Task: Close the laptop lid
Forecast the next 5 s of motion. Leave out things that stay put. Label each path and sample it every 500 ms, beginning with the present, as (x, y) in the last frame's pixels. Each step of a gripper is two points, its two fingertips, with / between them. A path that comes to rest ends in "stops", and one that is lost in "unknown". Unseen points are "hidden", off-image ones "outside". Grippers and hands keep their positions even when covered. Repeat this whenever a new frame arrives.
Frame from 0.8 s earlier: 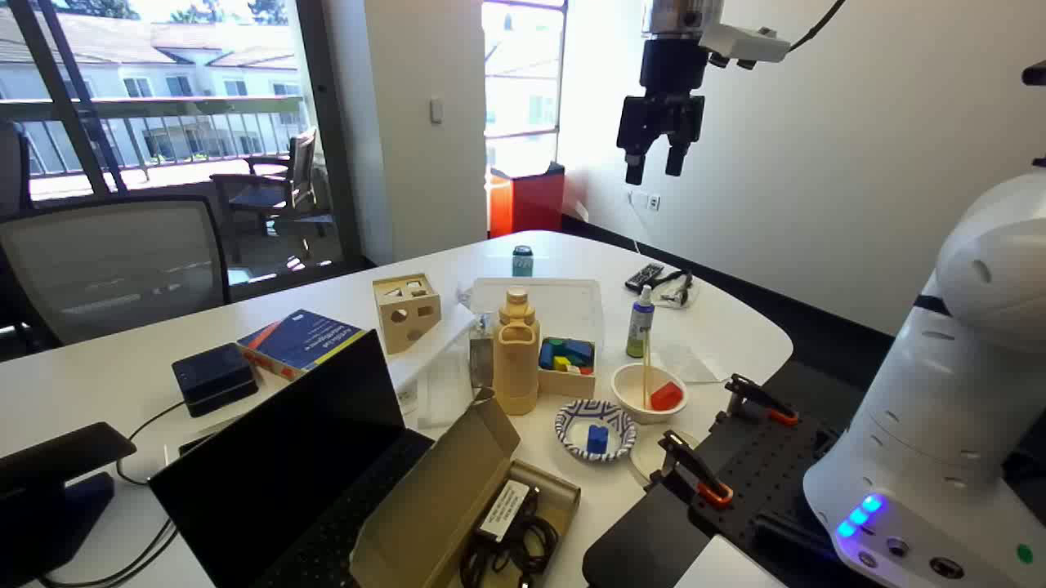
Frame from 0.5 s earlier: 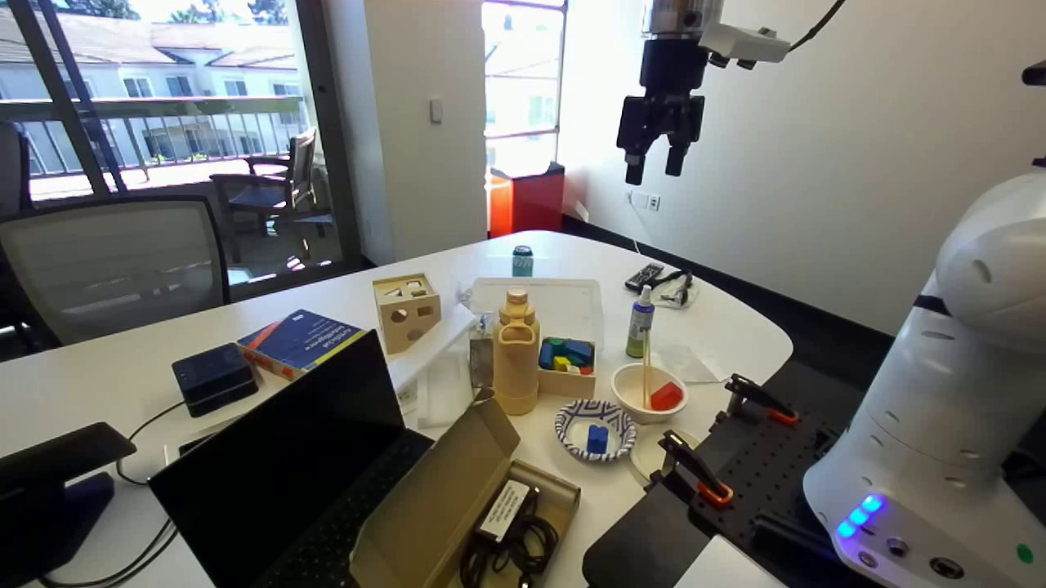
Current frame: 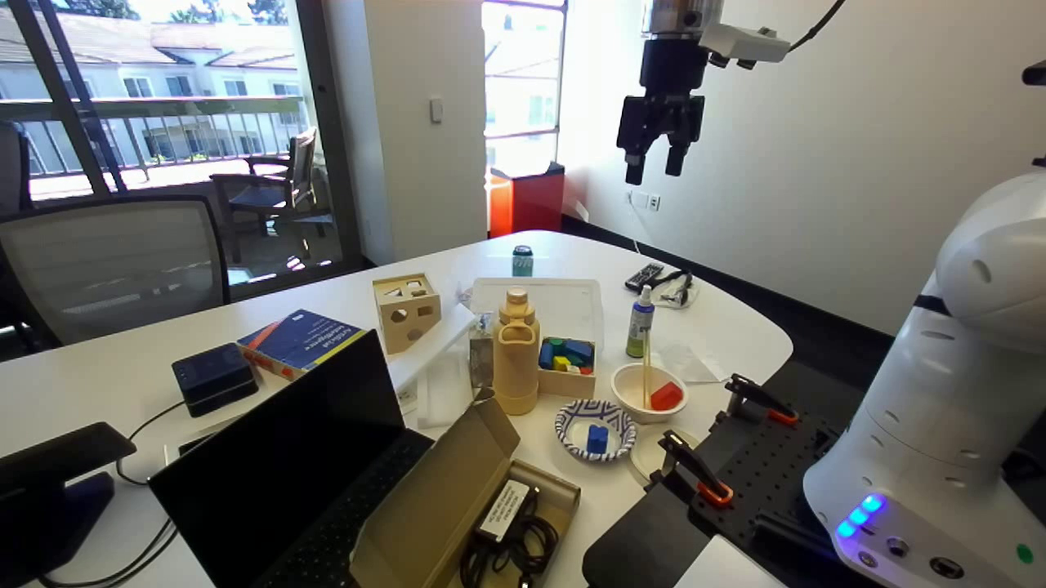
silver Dell laptop: (304, 477) (304, 477) (304, 477) (304, 477) (304, 477) (304, 477) (304, 477) (313, 482) (329, 492) (354, 502) (373, 510)
gripper: (668, 175)/(633, 183) (657, 177)/(623, 185) (535, 210)/(504, 226) (428, 247)/(401, 272) (366, 301)/(335, 334) (334, 312)/(300, 348) (328, 335)/(294, 371) (348, 353)/(315, 388) (376, 390)/(341, 422) (416, 438)/(381, 466) (425, 463)/(390, 491)

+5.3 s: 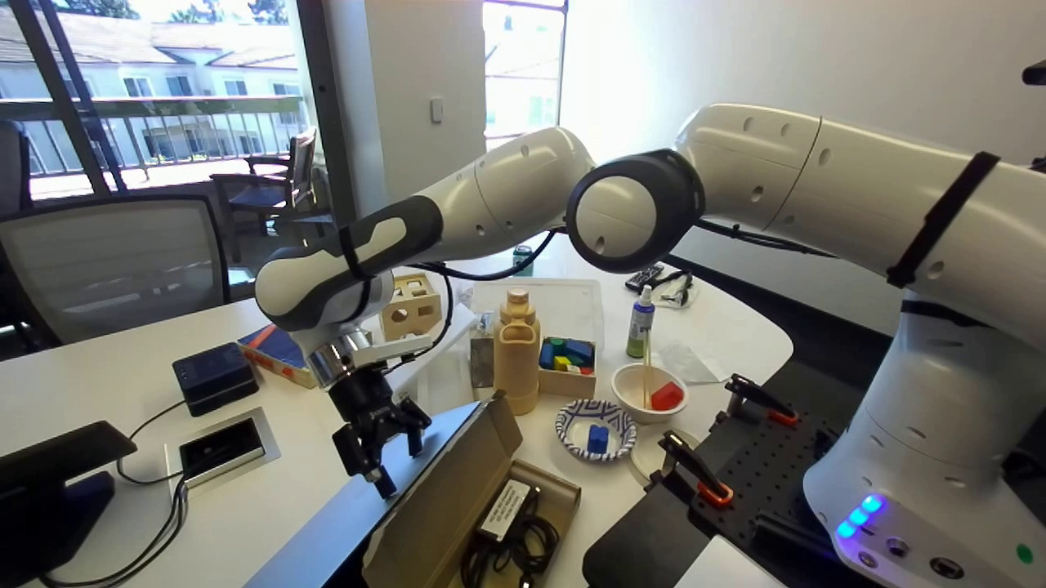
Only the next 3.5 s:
cardboard box with charger: (471, 513) (475, 514) (478, 516) (487, 520) (497, 525) (499, 526) (502, 527) (507, 529)
gripper: (426, 468)/(391, 494) (441, 491)/(405, 514) (442, 495)/(405, 517) (435, 512)/(397, 536) (411, 489)/(372, 510) (374, 404)/(330, 424) (375, 312)/(332, 332) (418, 269)/(376, 288)

